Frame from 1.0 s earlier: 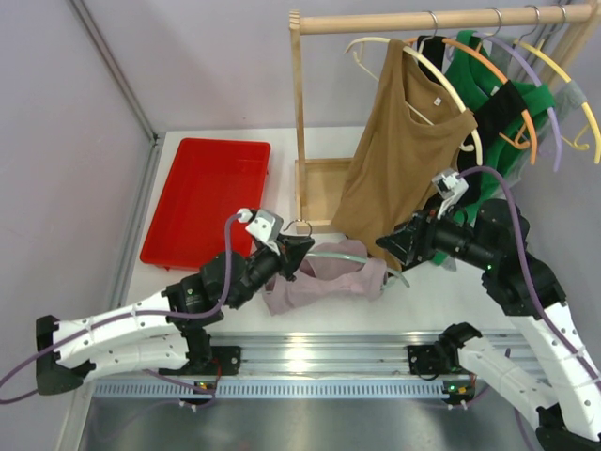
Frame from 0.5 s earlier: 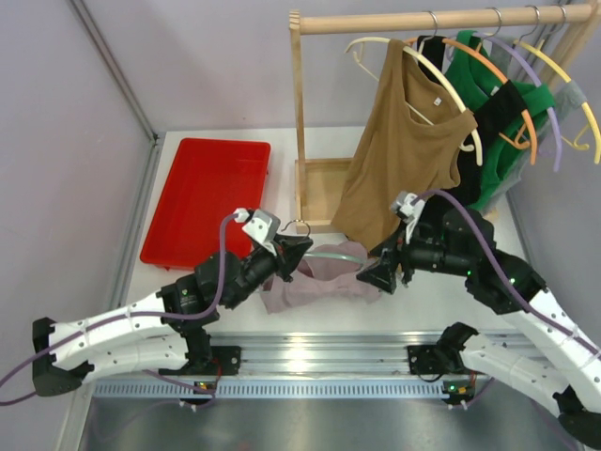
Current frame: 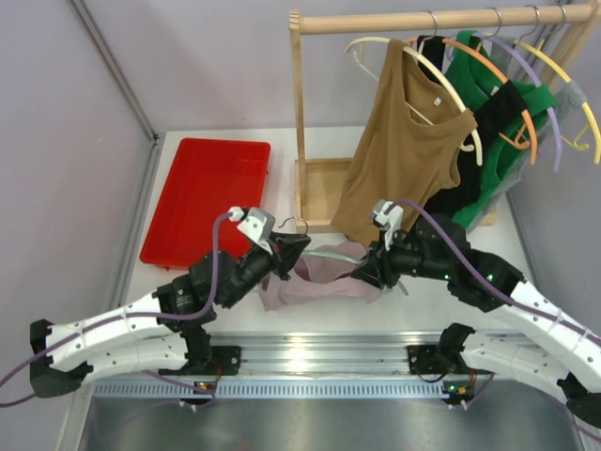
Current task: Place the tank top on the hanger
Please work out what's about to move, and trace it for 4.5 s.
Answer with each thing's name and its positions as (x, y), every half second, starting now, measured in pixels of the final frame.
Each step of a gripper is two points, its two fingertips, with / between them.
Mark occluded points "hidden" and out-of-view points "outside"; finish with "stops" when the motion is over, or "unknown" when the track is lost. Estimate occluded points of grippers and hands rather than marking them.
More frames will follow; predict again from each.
mauve tank top: (320, 279) (325, 282) (337, 261) (349, 239) (363, 198) (371, 170) (371, 164) (365, 168) stops
mint green hanger: (327, 258) (340, 255) (358, 216) (376, 177) (386, 122) (395, 85) (388, 79) (380, 83) (385, 87) (387, 87)
robot's left gripper: (308, 237)/(308, 237) (299, 222)/(305, 225) (299, 227)/(309, 232) (291, 222)/(302, 228) (287, 218)/(298, 224) stops
robot's right gripper: (352, 271)/(356, 265) (362, 268)/(363, 266) (371, 260)/(373, 258) (404, 211)/(407, 209) (395, 155)/(399, 153) (420, 112)/(424, 112) (401, 107)/(405, 106) (395, 112)/(399, 111) (394, 109)/(417, 107) (404, 124)/(438, 119)

